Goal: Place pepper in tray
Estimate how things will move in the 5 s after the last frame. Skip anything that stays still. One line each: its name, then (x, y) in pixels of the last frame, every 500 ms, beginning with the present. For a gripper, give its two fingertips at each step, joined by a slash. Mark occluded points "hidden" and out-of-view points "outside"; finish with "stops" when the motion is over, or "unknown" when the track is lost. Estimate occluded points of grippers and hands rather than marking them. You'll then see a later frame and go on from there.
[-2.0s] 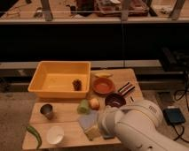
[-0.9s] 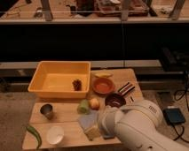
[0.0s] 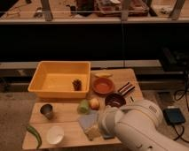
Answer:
robot's right gripper: (106, 109)/(88, 132) (100, 98)/(84, 120) (76, 96)/(64, 119) (61, 104)/(50, 128) (51, 109)/(41, 134) (48, 111)/(37, 135) (45, 114)/(34, 137) (42, 118)/(32, 142) (42, 122)/(32, 146) stops

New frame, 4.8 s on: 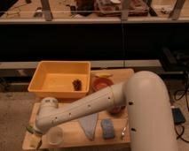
green chili pepper: (35, 135) (35, 135) (35, 135) (35, 135) (35, 135) (35, 135) (36, 136) (36, 136) (33, 134) (30, 130) (33, 123)
robot's right gripper: (41, 122)/(32, 146) (41, 120)/(31, 144) (39, 118)/(30, 141) (34, 119)/(26, 142) (36, 120)/(28, 143) (37, 121)/(30, 143) (35, 129)/(32, 138) (35, 133)/(35, 134) (34, 132)/(34, 134) (29, 128)/(29, 129) (33, 122)/(33, 124)

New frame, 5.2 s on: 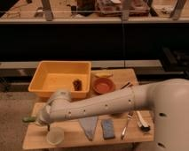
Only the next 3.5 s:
green chili pepper: (36, 121) (51, 114) (58, 107) (63, 97) (63, 87) (60, 83) (57, 78) (58, 77)
robot's right gripper: (37, 120)/(37, 121) (51, 113)/(51, 115) (59, 106)/(58, 107) (63, 96)/(63, 97) (66, 85)/(66, 86) (62, 80)/(61, 81) (58, 76)/(56, 79) (61, 74)/(52, 83)

